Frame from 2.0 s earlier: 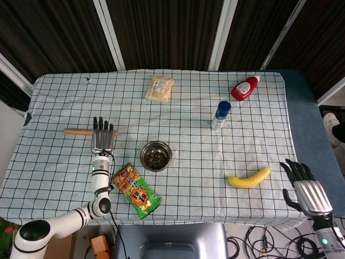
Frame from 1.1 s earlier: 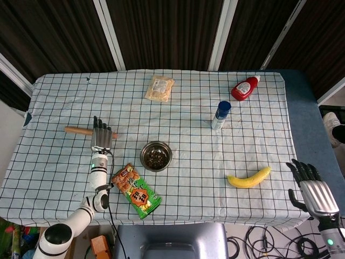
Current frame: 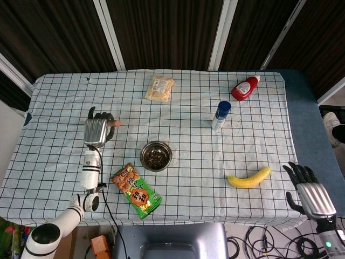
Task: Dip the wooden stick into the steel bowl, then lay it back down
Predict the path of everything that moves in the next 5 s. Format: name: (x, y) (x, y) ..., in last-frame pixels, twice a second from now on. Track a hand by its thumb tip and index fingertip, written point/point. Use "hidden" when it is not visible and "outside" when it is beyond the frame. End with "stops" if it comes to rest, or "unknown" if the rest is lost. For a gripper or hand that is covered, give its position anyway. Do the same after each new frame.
wooden stick: (105, 125) (105, 124) (87, 131) (85, 127) (89, 123) (91, 121) (92, 121) (94, 121) (96, 122) (106, 124) (127, 134)
left robot hand: (112, 126)/(112, 119) (109, 124)/(105, 115) (88, 127)/(87, 124) (85, 116)/(90, 113) (95, 109)/(98, 106) (99, 106)/(98, 105) (102, 106)/(98, 113) (102, 105)/(100, 115) (106, 109)/(99, 115) (113, 115)/(109, 120) (135, 127)/(130, 131)

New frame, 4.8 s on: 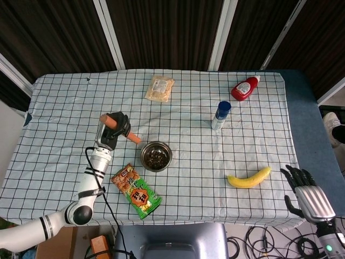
wooden stick: (120, 129) (136, 142) (145, 145) (152, 148) (153, 145) (155, 147) (143, 141) (116, 141) (100, 148) (99, 155) (102, 154)
left robot hand: (128, 122)/(122, 126) (146, 133)/(140, 139) (155, 137)/(150, 142) (163, 140)/(157, 144) (163, 137)/(158, 141) (165, 140)/(160, 144) (156, 135)/(151, 139) (133, 142)/(130, 142) (118, 151)/(117, 147) (116, 157)/(117, 149) (118, 164)/(121, 146)
right robot hand: (286, 196)/(281, 169) (287, 196)/(282, 169) (290, 195)/(286, 168) (294, 194)/(289, 167) (295, 194)/(291, 166) (297, 194)/(293, 166) (296, 194)/(292, 167) (291, 197)/(285, 170) (288, 198)/(282, 171) stops

